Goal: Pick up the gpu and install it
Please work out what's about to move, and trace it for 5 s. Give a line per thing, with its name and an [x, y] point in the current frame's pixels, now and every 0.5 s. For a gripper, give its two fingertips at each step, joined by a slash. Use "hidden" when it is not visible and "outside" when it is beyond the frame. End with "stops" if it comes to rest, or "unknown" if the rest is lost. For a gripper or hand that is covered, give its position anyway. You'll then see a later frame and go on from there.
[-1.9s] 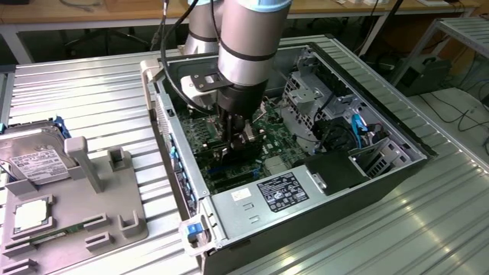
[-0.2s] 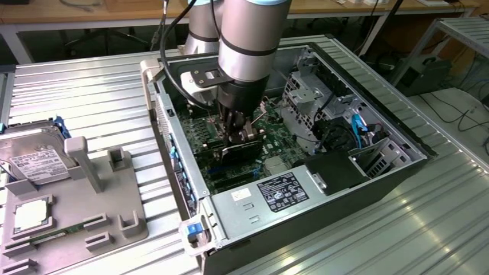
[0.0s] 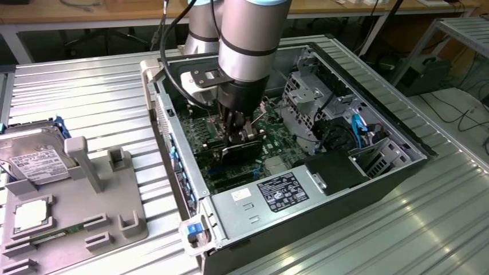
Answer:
gripper: [230, 143]/[230, 143] [226, 144]/[226, 144] [221, 145]/[221, 146] [219, 146]/[219, 146] [217, 147]/[217, 147] [216, 149]/[216, 149] stops

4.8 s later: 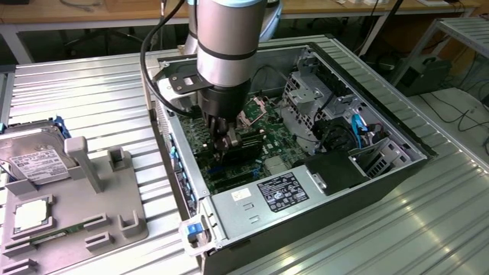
gripper: [216, 150]/[216, 150] [213, 151]/[213, 151] [210, 150]/[210, 150] [209, 150]/[209, 150] [209, 151]/[209, 152] [209, 153]/[209, 153] [209, 153]/[209, 153] [209, 149]/[210, 150] [207, 144]/[207, 144] [206, 142]/[206, 142] [203, 143]/[203, 143]

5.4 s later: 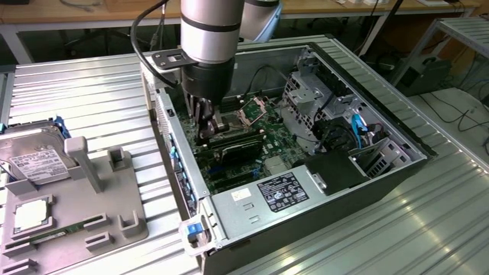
gripper: [202, 142]/[202, 143] [202, 141]/[202, 142] [201, 137]/[201, 137] [199, 132]/[200, 133] [203, 130]/[204, 131] [206, 129]/[206, 130] [201, 130]/[201, 130] [195, 131]/[195, 131] [193, 134]/[194, 134] stops

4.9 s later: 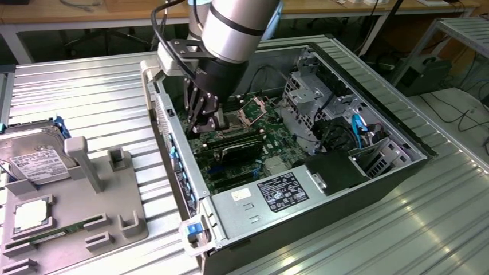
gripper: [192, 137]/[192, 137] [193, 139]/[193, 139] [194, 141]/[194, 141] [193, 142]/[194, 142] [193, 143]/[193, 144] [193, 145]/[193, 145] [193, 147]/[193, 147] [192, 147]/[193, 148] [192, 148]/[192, 149] [192, 151]/[192, 151] [192, 153]/[192, 153]

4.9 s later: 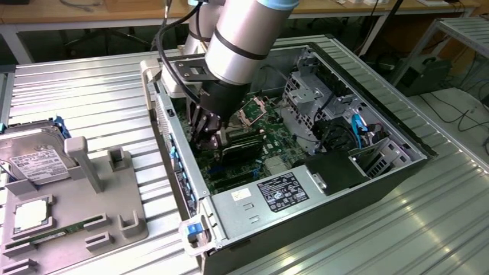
gripper: [192, 152]/[192, 153] [195, 152]/[196, 153] [198, 152]/[198, 153] [198, 153]/[198, 154] [199, 156]/[199, 156] [199, 156]/[199, 156] [199, 156]/[200, 156] [200, 156]/[200, 156] [202, 153]/[202, 153] [204, 150]/[204, 150] [206, 146]/[206, 146]

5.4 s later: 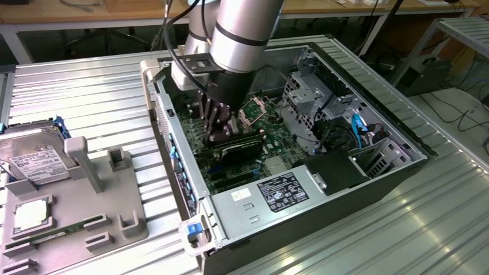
gripper: [209, 145]/[210, 145] [214, 143]/[214, 143] [217, 142]/[217, 142] [217, 142]/[217, 142] [218, 142]/[218, 142] [219, 143]/[219, 143] [219, 143]/[219, 143] [219, 143]/[219, 143] [220, 143]/[221, 143] stops

